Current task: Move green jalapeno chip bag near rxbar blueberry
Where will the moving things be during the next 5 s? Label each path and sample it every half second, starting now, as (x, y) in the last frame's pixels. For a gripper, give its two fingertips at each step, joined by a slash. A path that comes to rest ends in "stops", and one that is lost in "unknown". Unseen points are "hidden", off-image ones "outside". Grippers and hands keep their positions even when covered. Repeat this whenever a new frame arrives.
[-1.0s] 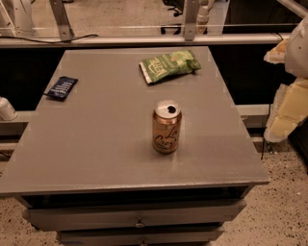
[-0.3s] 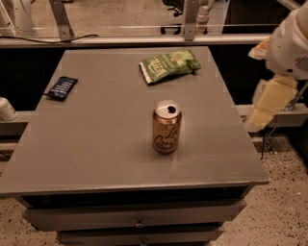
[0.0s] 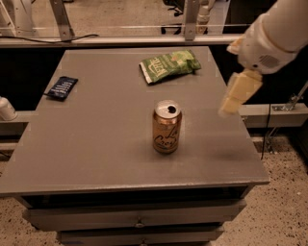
green jalapeno chip bag: (169, 66) (169, 66) (169, 66) (170, 64) (170, 63) (166, 61) (156, 59) (142, 62) (120, 74) (105, 85) (95, 88)
robot gripper with yellow fingers: (223, 113)/(228, 49) (204, 100)/(215, 46) (193, 92)/(208, 49) (192, 80)/(202, 52) (190, 68)/(195, 54) (186, 58)/(188, 54) (177, 52)/(179, 48) (164, 50)/(165, 47) (141, 59)/(142, 56) (124, 71)/(126, 67) (115, 76)/(117, 72)

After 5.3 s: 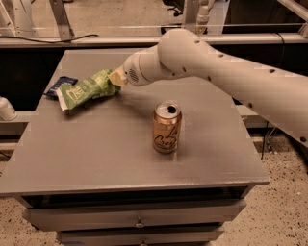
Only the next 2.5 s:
robot gripper with yellow fingers: (109, 79)/(111, 74) (107, 83)/(113, 73) (106, 87)/(114, 72) (108, 89)/(122, 69) (128, 81)/(147, 60) (145, 75)/(164, 51)

